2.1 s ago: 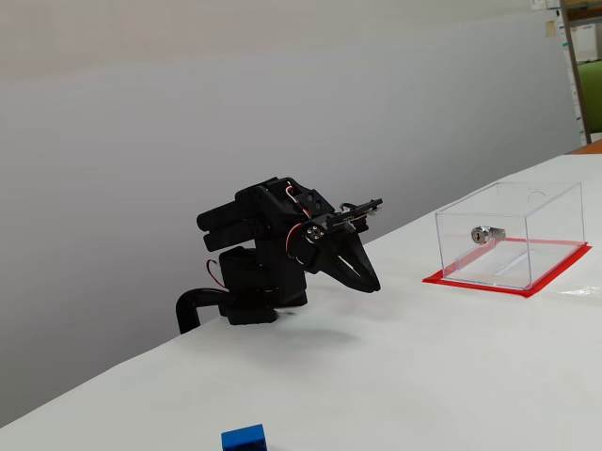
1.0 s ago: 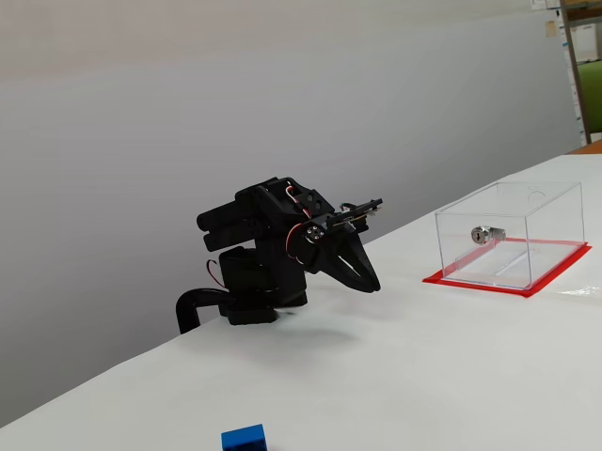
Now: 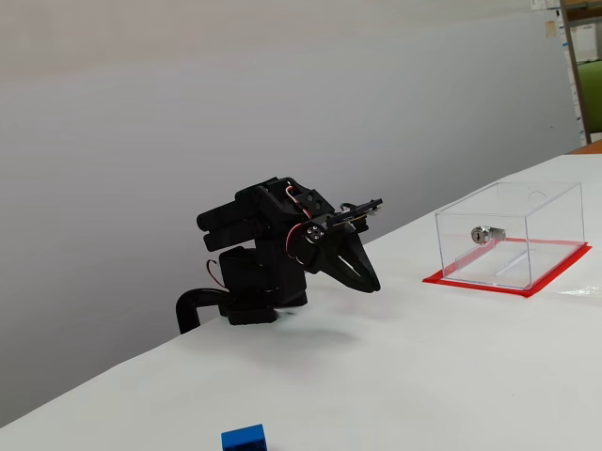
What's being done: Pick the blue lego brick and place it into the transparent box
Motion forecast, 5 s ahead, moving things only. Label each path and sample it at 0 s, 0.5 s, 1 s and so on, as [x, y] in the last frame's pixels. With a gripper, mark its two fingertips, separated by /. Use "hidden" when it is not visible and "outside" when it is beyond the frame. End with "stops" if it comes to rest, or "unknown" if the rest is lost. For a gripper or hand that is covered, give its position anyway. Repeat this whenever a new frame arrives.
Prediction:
black robot gripper: [373, 290]/[378, 288] [373, 290]/[378, 288] [373, 290]/[378, 288] [374, 290]/[379, 287] [380, 286]/[385, 283] [385, 282]/[391, 279] [390, 263]/[394, 260] [393, 240]/[398, 238] [390, 230]/[395, 228] [346, 248]/[353, 247] [292, 272]/[301, 272]

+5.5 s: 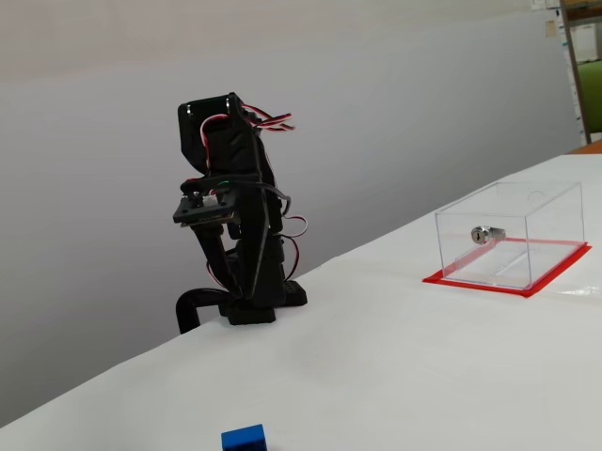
black robot gripper: [238, 297]/[249, 298] [222, 317]/[274, 316] [206, 338]/[298, 335] [147, 355]/[253, 355] [153, 399]/[262, 397] [166, 422]/[273, 419] [180, 439]/[286, 435] [192, 449]/[298, 443] [211, 449]/[305, 441] [218, 449]/[303, 441] [223, 449]/[301, 444]

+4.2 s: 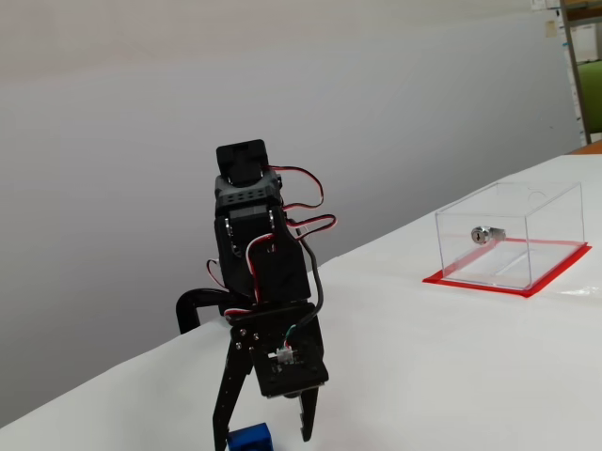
blue lego brick: [250, 443] [249, 443] [258, 443] [267, 442] [275, 440] [287, 438] [295, 372] [322, 271] [354, 167] [395, 97] [434, 75]
black robot gripper: [220, 449]/[307, 440] [217, 449]/[301, 442] [227, 449]/[302, 446] [238, 449]/[303, 449] [247, 449]/[303, 449] [259, 449]/[312, 448] [268, 392]/[321, 380] [298, 289]/[347, 278] [334, 182]/[377, 171] [388, 106]/[407, 97] [439, 80]/[444, 75]

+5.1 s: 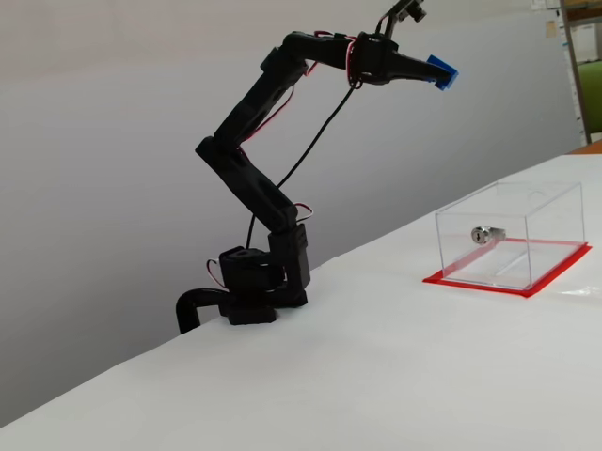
blue lego brick: [441, 72] [468, 110] [495, 148] [513, 183] [517, 215] [521, 247] [522, 260] stops
black robot gripper: [449, 77]/[451, 72] [475, 116]/[479, 111] [501, 156]/[506, 150] [515, 173]/[520, 168] [511, 157]/[515, 153] [507, 141]/[510, 138] [477, 114]/[480, 111] [423, 110]/[427, 107] [392, 164]/[397, 161] [379, 244]/[385, 241] [378, 269]/[385, 266]

